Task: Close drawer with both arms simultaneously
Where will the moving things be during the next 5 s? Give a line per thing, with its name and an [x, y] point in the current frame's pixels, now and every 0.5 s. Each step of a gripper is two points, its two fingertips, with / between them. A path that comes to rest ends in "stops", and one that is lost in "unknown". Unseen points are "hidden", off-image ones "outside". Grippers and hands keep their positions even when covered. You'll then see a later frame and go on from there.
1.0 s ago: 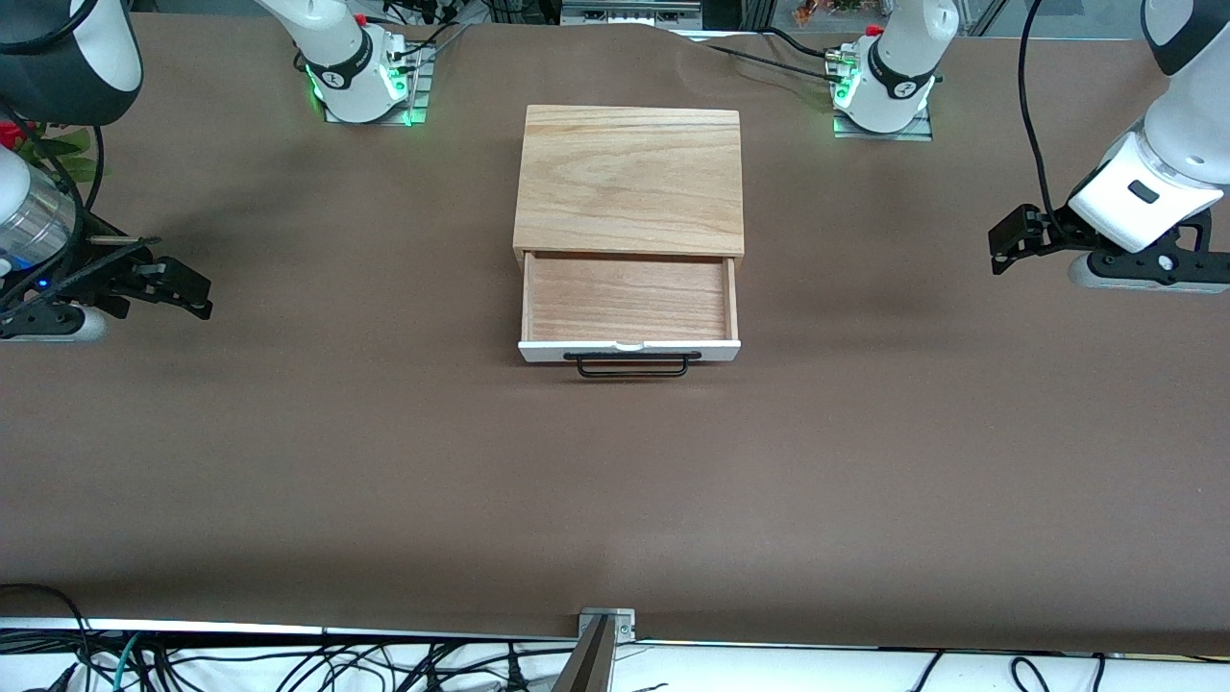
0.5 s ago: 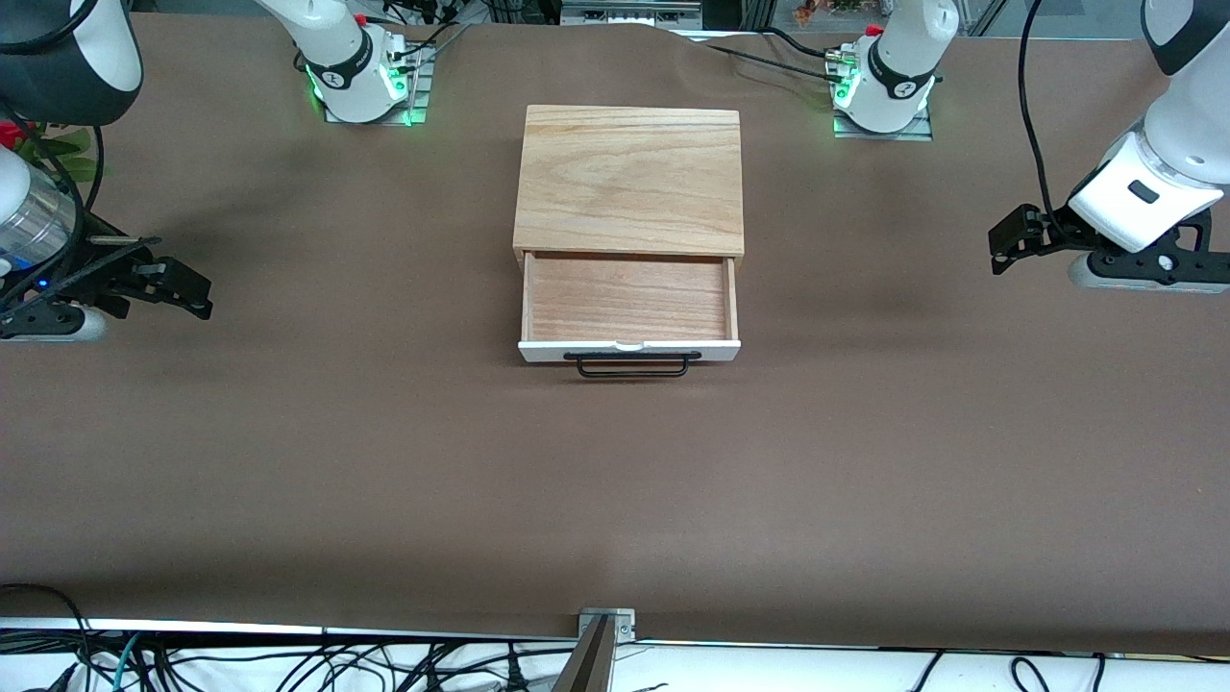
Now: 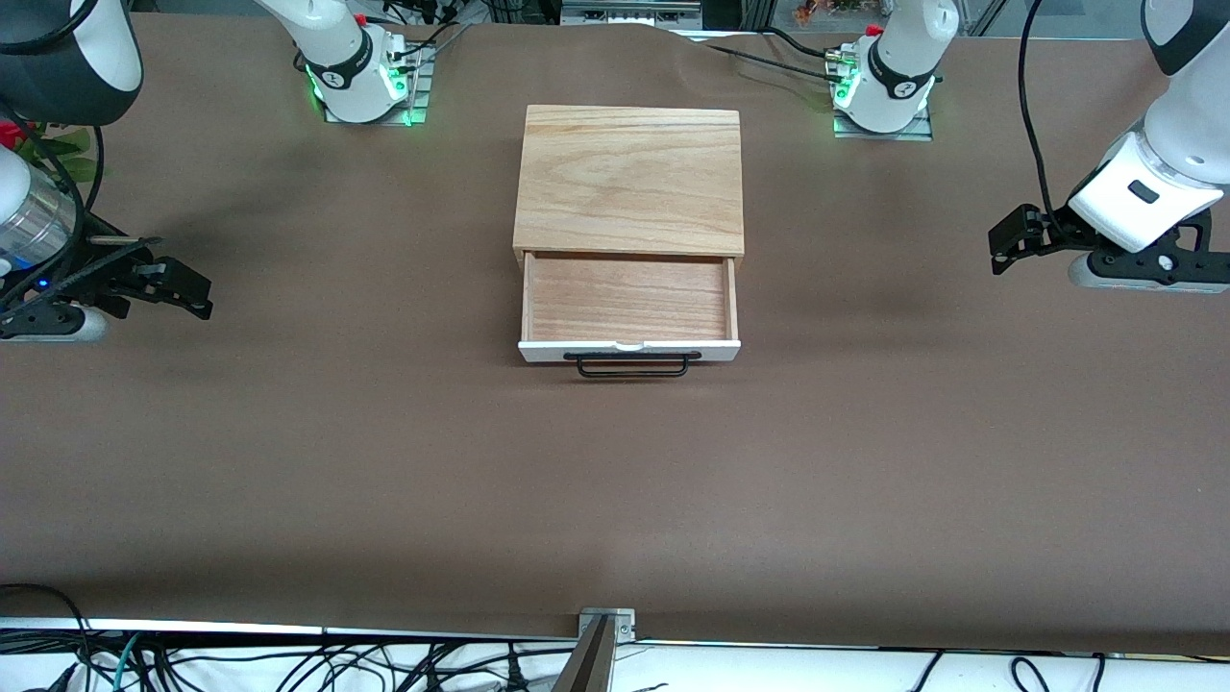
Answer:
robot's left gripper: [996, 267]/[1076, 271] [996, 267]/[1076, 271] [996, 267]/[1076, 271] [996, 267]/[1076, 271] [996, 267]/[1076, 271] [996, 266]/[1075, 270] [980, 264]/[1058, 271] [864, 286]/[928, 302] [739, 347]/[790, 361] [680, 366]/[726, 375] [658, 357]/[702, 365]
robot's right gripper: [129, 311]/[205, 312] [130, 311]/[206, 313] [131, 312]/[206, 313] [131, 312]/[207, 313] [131, 312]/[207, 313] [151, 321]/[225, 321] [297, 370]/[359, 363] [429, 390]/[485, 377] [506, 391]/[558, 375] [528, 385]/[579, 369] [538, 374]/[587, 358]

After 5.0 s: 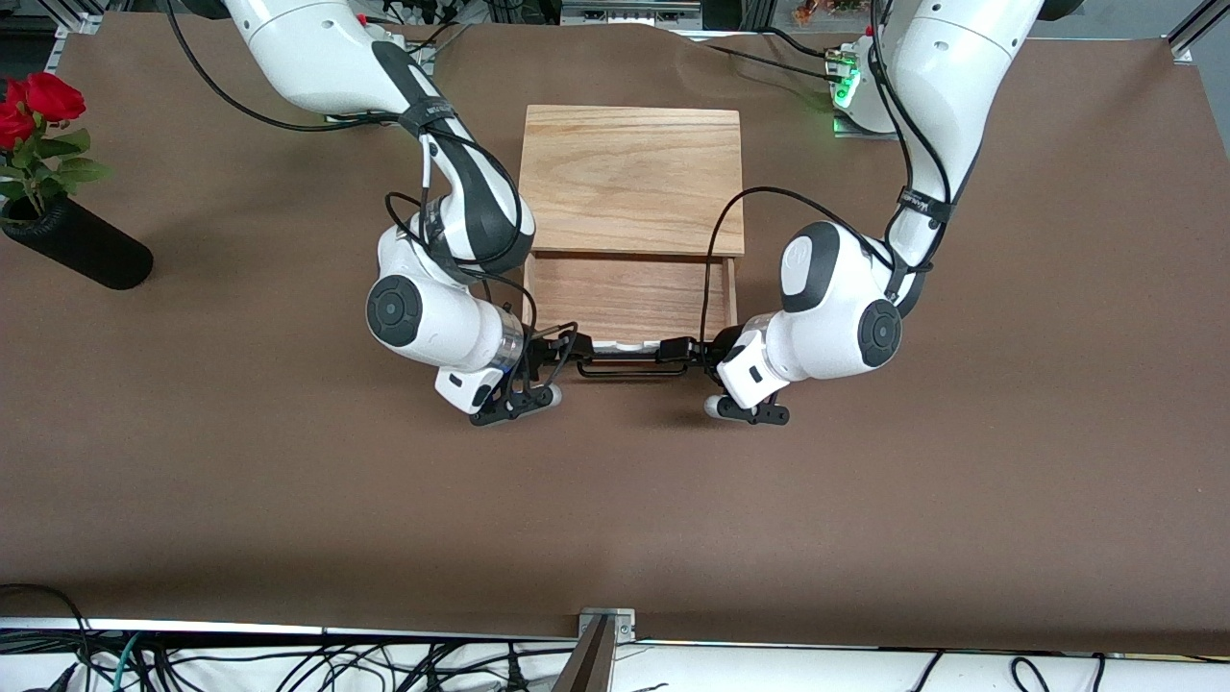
wooden drawer with white front: [628, 300] [630, 281] [632, 257] [632, 240] [632, 228] [631, 221] stops
robot's left gripper: [658, 357]/[702, 365] [657, 337]/[702, 346] [663, 314]/[706, 323] [672, 292]/[714, 302] [671, 278]/[713, 290] [670, 259]/[712, 271] [678, 250]/[722, 266] [762, 296]/[816, 319] [869, 319]/[939, 339] [966, 259]/[1049, 271] [986, 213]/[1066, 222]
robot's right gripper: [537, 374]/[586, 358] [549, 356]/[599, 341] [559, 333]/[608, 321] [555, 313]/[604, 301] [552, 301]/[601, 289] [551, 282]/[600, 269] [556, 279]/[603, 267] [543, 311]/[592, 299] [497, 339]/[551, 324] [375, 376]/[437, 369] [280, 382]/[350, 382]

